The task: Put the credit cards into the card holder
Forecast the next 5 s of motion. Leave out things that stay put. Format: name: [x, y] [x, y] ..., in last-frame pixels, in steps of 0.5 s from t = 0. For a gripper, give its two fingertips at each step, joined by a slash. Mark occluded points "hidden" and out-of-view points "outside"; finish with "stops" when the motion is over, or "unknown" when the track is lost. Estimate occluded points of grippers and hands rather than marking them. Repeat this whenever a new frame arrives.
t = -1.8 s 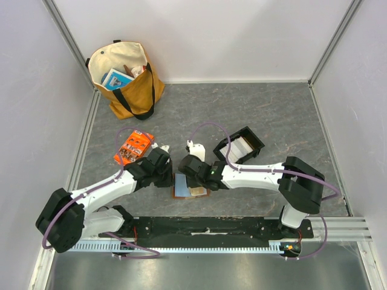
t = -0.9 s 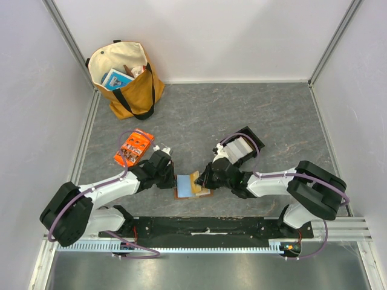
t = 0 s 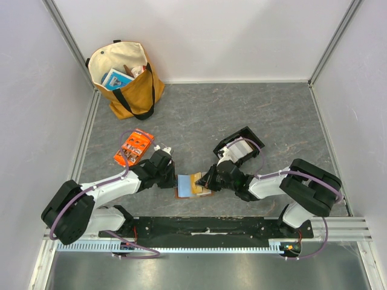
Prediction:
gold credit card: [197, 183] [195, 184] [194, 185] [193, 186] [192, 186] [189, 186] stops
robot's right gripper: [196, 184]/[196, 184] [197, 186]/[197, 186] [192, 186]/[192, 186] [196, 183]/[203, 185] [190, 184]/[197, 185] [190, 185]/[195, 185] [188, 185]/[192, 185] [191, 175]/[201, 175] [218, 144]/[234, 146] [235, 138]/[251, 138] [235, 142]/[250, 139]

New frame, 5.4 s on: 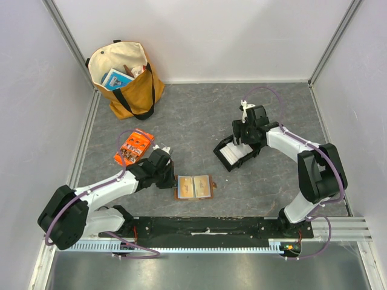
robot's right gripper: [234, 142]/[248, 140] [240, 140]/[245, 140] [243, 140]/[244, 140] [244, 139]/[244, 139] [243, 139]/[243, 139] [244, 139]/[244, 139] [246, 138]/[246, 138] [250, 138]/[250, 138] [252, 139]/[252, 139] stops

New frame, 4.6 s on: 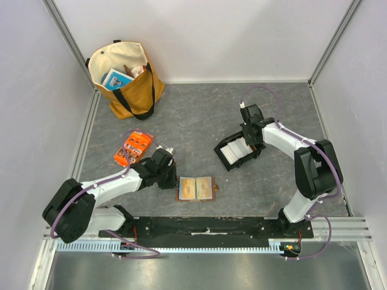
gold credit card: [251, 144] [250, 143] [241, 141] [235, 171] [232, 188] [232, 188] [219, 187] [195, 186] hidden hidden hidden
robot's right gripper: [253, 142]/[253, 142] [252, 137]/[252, 137] [242, 138]/[242, 138] [233, 180]/[233, 180] [231, 184]/[231, 184] [231, 184]/[231, 184] [222, 180]/[222, 180] [188, 181]/[188, 181] [185, 179]/[185, 179] stops

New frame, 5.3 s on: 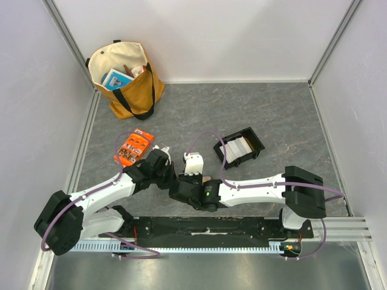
gold credit card: hidden hidden hidden [205, 180] [194, 185] [198, 187] stops
robot's right gripper: [185, 180]/[185, 180] [191, 179]/[191, 179] [200, 178]/[200, 178] [208, 177]/[208, 177] [195, 182]/[195, 182] [199, 185]/[199, 185] [199, 185]/[199, 185] [201, 186]/[201, 186] stops

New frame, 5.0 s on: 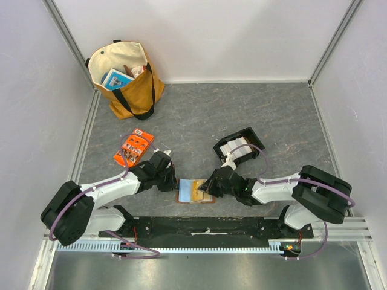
gold credit card: [198, 190] [194, 190] [195, 190] [191, 190] [190, 190] stops
robot's right gripper: [199, 189]/[199, 189] [195, 189]/[195, 189] [200, 187]/[207, 188] [191, 190]/[197, 190] [190, 190]/[195, 190] [188, 191]/[193, 191] [190, 186]/[198, 185] [197, 173]/[207, 172] [223, 142]/[235, 143] [238, 141]/[249, 142] [238, 141]/[251, 141]

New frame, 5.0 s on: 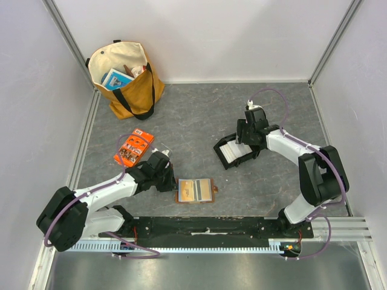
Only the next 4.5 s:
gold credit card: hidden hidden hidden [249, 144] [252, 146] [253, 146] [253, 141] [252, 145] [245, 167] [241, 179]
robot's right gripper: [238, 140]/[250, 141] [241, 140]/[247, 141] [244, 140]/[246, 140] [247, 139]/[247, 139] [253, 139]/[253, 139] [253, 145]/[255, 145] [254, 140]/[254, 140] [253, 134]/[253, 134] [240, 166]/[240, 166] [241, 179]/[241, 179]

